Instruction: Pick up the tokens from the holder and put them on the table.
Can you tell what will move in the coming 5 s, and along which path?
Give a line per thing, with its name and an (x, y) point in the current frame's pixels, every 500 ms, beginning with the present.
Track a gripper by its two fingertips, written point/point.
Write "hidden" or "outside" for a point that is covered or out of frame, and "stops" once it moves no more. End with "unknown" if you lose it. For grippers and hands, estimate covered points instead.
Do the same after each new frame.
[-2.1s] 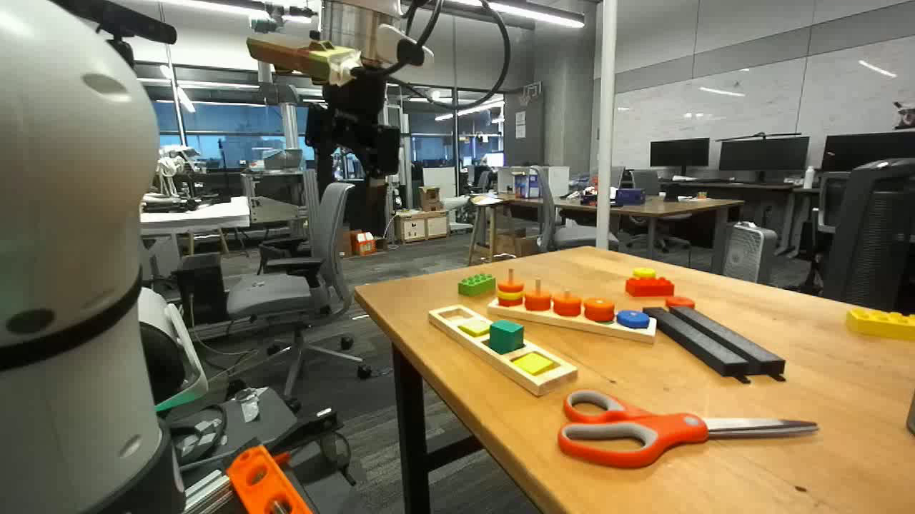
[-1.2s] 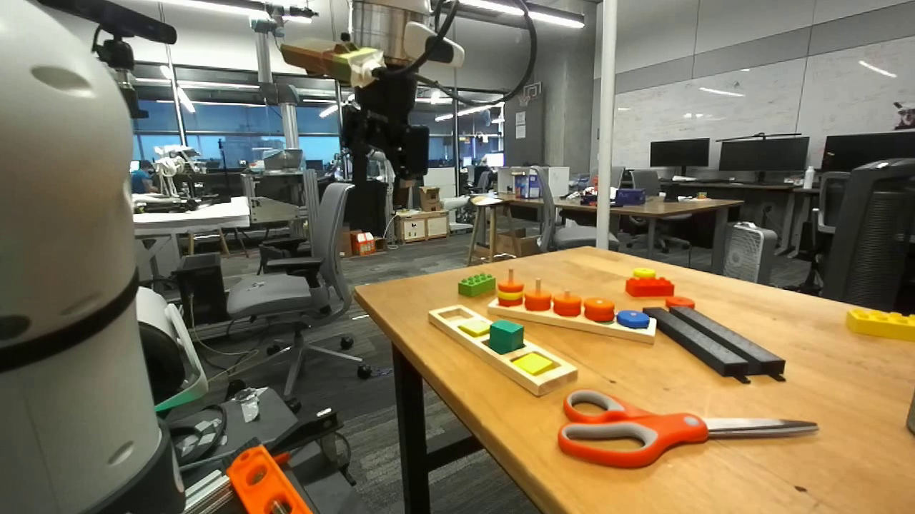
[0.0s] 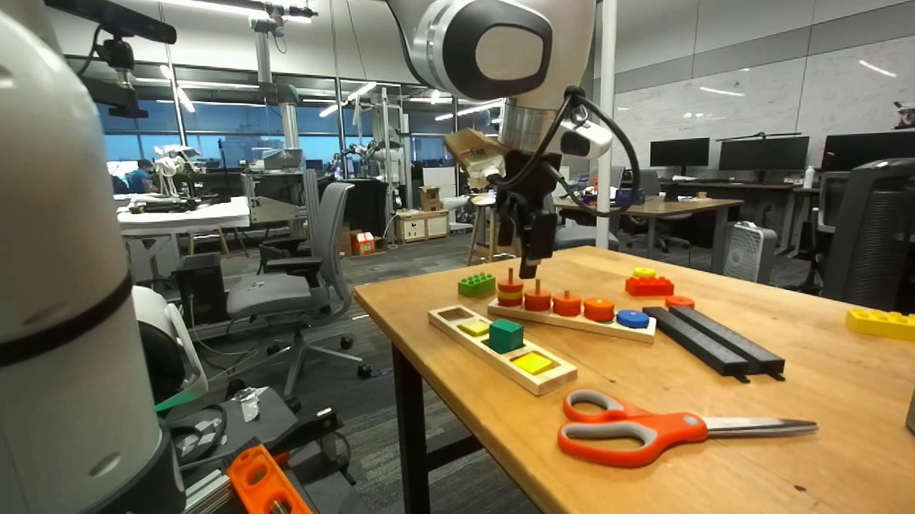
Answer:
gripper: (526, 277)/(505, 247) (527, 279)/(522, 251) (537, 286)/(541, 260) (549, 299)/(556, 272) (565, 308)/(571, 280) (575, 315)/(581, 288) (576, 313)/(582, 290) (578, 311)/(584, 288) (584, 312)/(589, 290) (590, 314)/(596, 291) (594, 317)/(596, 306)

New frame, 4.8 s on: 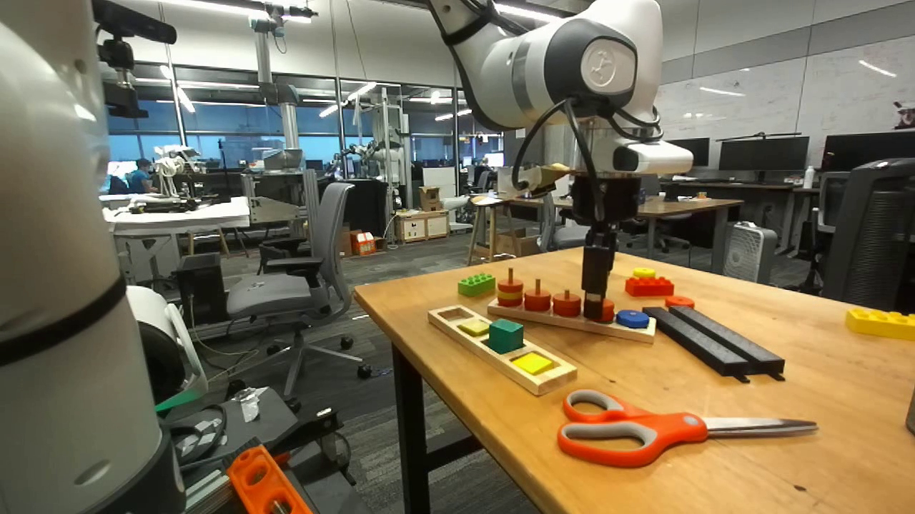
stack of orange round tokens: (599, 310) (603, 310) (608, 303) (608, 290) (605, 272) (593, 274) (592, 289) stops
gripper: (593, 317)/(596, 302) (597, 318)/(599, 307) (605, 312)/(606, 303) (604, 297)/(604, 289) (604, 280)/(603, 273) (596, 278)/(589, 271) (593, 305)/(583, 295) (600, 304)/(586, 292) (612, 275)/(583, 257) (588, 187)/(555, 181) (531, 154)/(503, 148)

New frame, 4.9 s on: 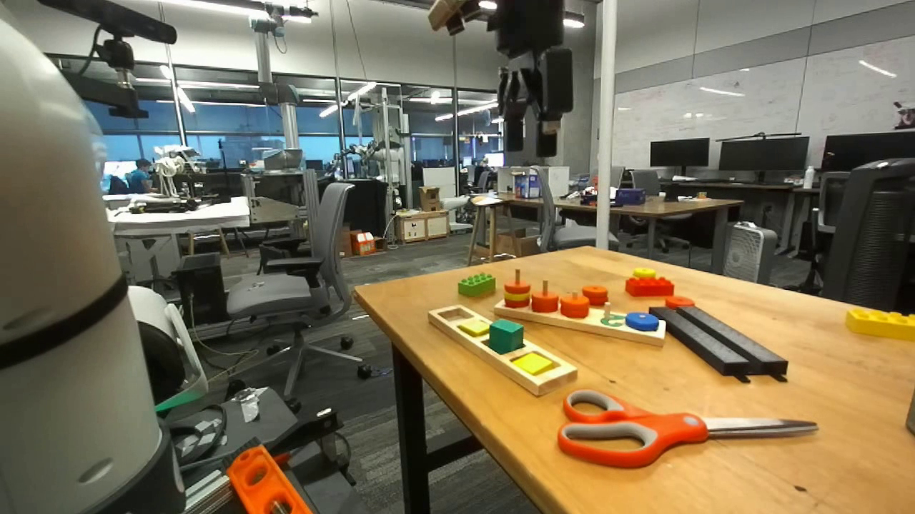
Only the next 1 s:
gripper: (547, 156)/(517, 152) (472, 165)/(444, 154) (405, 131)/(360, 127)

